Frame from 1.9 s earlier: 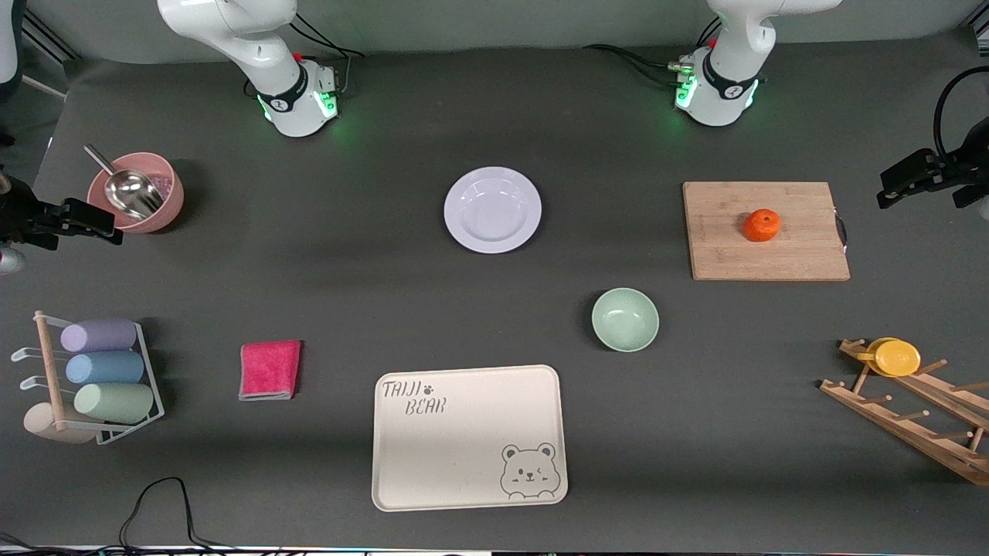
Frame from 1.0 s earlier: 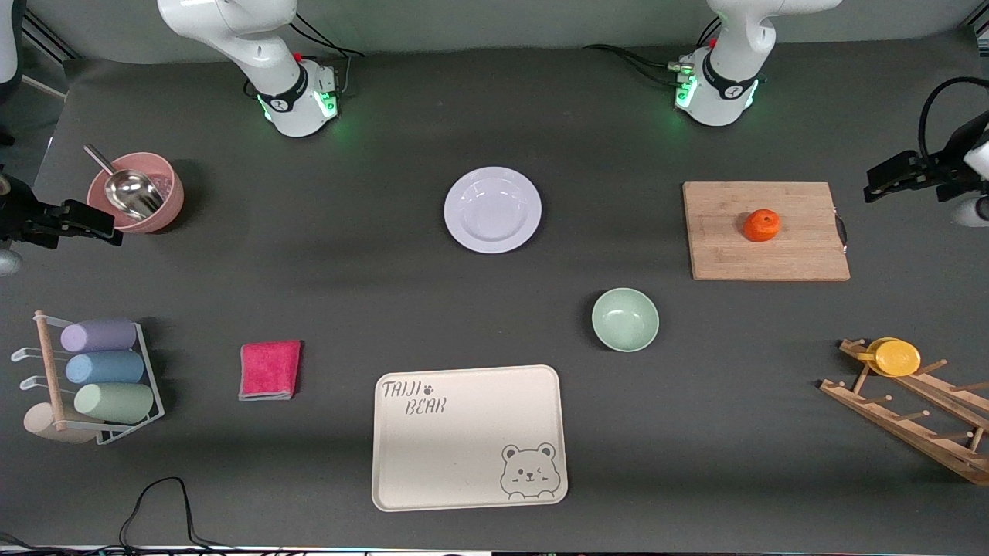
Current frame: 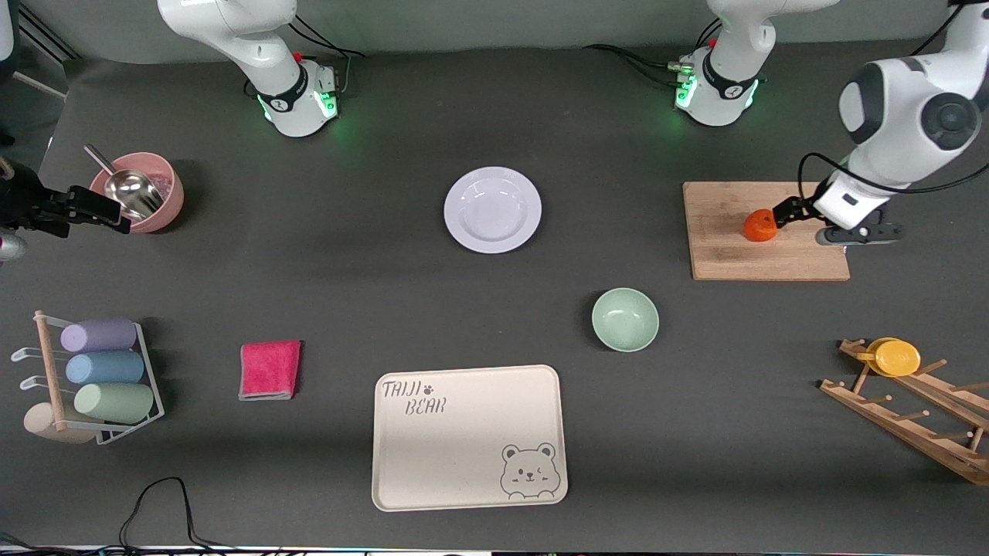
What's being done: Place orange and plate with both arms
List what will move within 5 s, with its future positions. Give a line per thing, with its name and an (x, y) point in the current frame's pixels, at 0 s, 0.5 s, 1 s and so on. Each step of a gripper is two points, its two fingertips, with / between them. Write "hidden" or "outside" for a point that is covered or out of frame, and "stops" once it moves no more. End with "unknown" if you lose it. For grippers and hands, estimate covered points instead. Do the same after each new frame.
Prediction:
orange fruit: (762, 226) (762, 226) (763, 226) (758, 221) (710, 194) (632, 171) (539, 174) (500, 192) (491, 201) stops
robot's left gripper: (779, 223)/(824, 221) (755, 216)/(796, 214) (748, 223)/(785, 220) (755, 222)/(784, 220) (736, 188)/(768, 188) (600, 158)/(634, 154) (515, 171)/(546, 164) (477, 193)/(505, 184) (474, 203)/(500, 194) stops
robot's right gripper: (70, 232)/(127, 228) (105, 223)/(156, 218) (180, 187)/(223, 181) (261, 156)/(296, 145) (322, 154)/(344, 136) (363, 169)/(371, 145) (386, 192)/(388, 171) (393, 214)/(398, 198) (394, 217)/(401, 201) (397, 219)/(403, 205) (404, 218)/(407, 211)

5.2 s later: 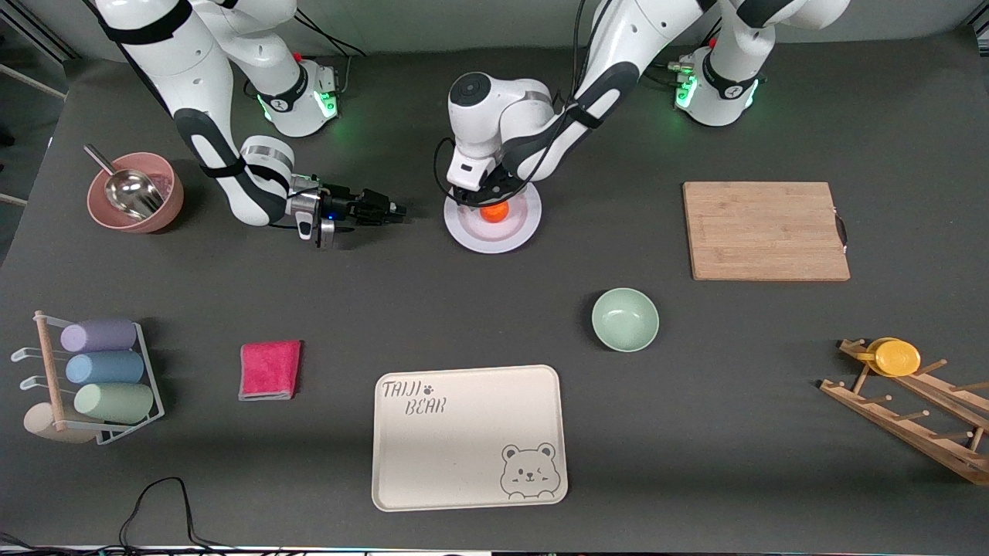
orange fruit: (494, 207) (494, 207) (494, 207) (494, 207) (497, 207) (493, 218) (481, 241) (473, 313) (471, 408) (473, 430) (480, 426)
pale lavender plate: (493, 210) (493, 210) (493, 210) (493, 210) (494, 210) (490, 221) (478, 244) (471, 316) (467, 412) (469, 435) (476, 430)
robot's left gripper: (472, 206)/(507, 194) (484, 221)/(523, 206) (540, 232)/(588, 220) (614, 262)/(669, 253) (735, 252)/(793, 245) (809, 191)/(874, 182) (818, 196)/(886, 189) (836, 199)/(904, 191) (858, 190)/(928, 184) (881, 188)/(952, 184) (881, 195)/(952, 191)
robot's right gripper: (404, 218)/(407, 211) (405, 219)/(409, 211) (424, 220)/(428, 212) (452, 218)/(456, 210) (461, 217)/(462, 214) (459, 227)/(460, 226) (427, 236)/(427, 235) (428, 331)/(429, 330) (421, 419)/(422, 419) (428, 441)/(428, 441) (437, 433)/(438, 433)

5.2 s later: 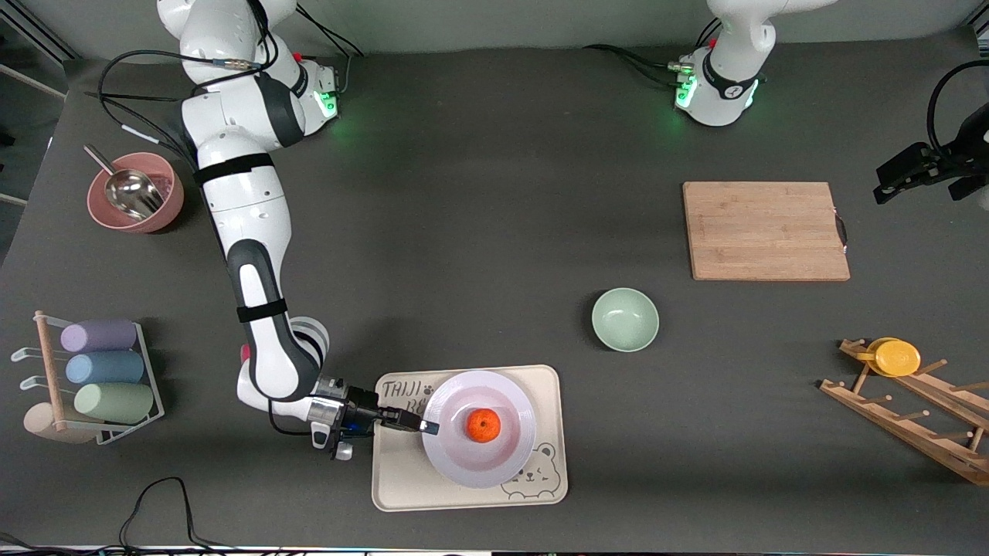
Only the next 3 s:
robot's right gripper: (439, 430)/(440, 430) (436, 431)/(441, 430) (430, 429)/(437, 427) (405, 429)/(415, 427) (318, 405)/(339, 396) (163, 344)/(207, 327) (81, 256)/(138, 244)

